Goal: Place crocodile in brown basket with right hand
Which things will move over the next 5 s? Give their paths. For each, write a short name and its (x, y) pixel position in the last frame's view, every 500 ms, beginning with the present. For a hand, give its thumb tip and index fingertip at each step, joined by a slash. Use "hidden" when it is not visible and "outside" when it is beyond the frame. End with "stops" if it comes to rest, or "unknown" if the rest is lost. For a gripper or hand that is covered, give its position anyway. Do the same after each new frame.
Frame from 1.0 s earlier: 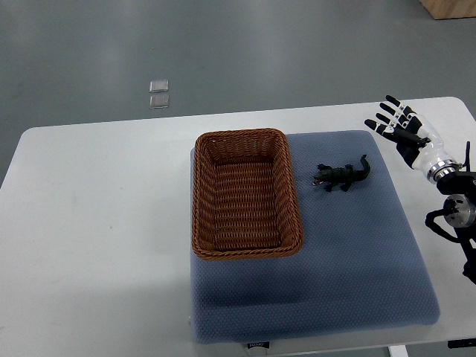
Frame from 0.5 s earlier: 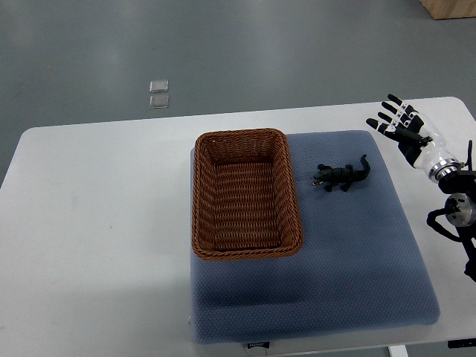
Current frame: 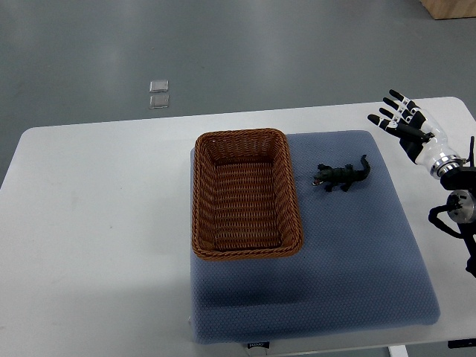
white and black robot hand: (369, 117)/(379, 120) (370, 115)/(381, 118) (367, 116)/(379, 118) (364, 121)/(375, 122) (352, 150)/(371, 130) (362, 170)/(356, 130) (361, 178)/(343, 134) (358, 188)/(335, 143) (355, 190)/(333, 152) (356, 189)/(334, 162) (355, 187)/(336, 163)

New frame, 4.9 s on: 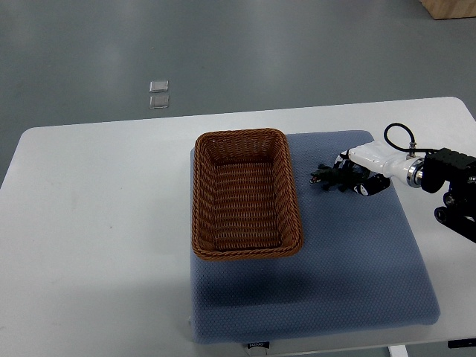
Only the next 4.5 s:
dark green toy crocodile: (340, 175) (343, 165) (311, 118) (247, 149) (239, 178) (252, 206) (254, 211) stops
white and black robot hand: (355, 189)/(335, 165) (358, 179)/(340, 154) (329, 134)/(309, 106) (267, 163)/(241, 135) (260, 189)/(233, 164) (268, 200)/(230, 160) (280, 169)/(253, 119) (310, 129)/(313, 86) (341, 99)/(357, 86) (350, 101)/(368, 98)

